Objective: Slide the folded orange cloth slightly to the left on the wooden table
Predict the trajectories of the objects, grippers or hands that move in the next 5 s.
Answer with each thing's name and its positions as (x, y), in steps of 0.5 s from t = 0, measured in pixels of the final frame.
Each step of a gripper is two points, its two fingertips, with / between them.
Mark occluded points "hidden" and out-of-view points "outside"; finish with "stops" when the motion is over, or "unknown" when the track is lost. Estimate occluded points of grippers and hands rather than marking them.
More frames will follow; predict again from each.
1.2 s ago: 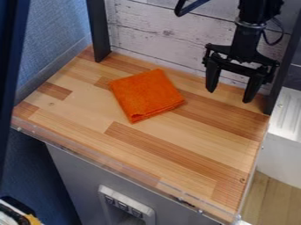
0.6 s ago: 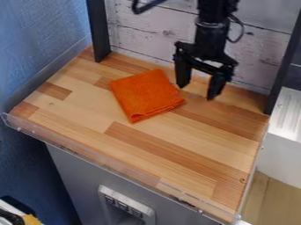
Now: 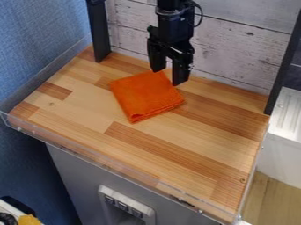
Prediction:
folded orange cloth: (146, 94) (146, 94) (146, 94) (146, 94) (146, 94) (145, 94) (143, 93) (135, 91) (127, 89) stops
black robot gripper: (157, 71)/(177, 85) (151, 68)/(168, 82) (148, 65)/(159, 75) (145, 74)/(149, 80) (143, 88)/(143, 93) (142, 95)/(142, 99) (139, 95)/(140, 99) (129, 93)/(132, 95) (121, 89)/(132, 91) (127, 77)/(152, 83) (136, 68)/(167, 77)

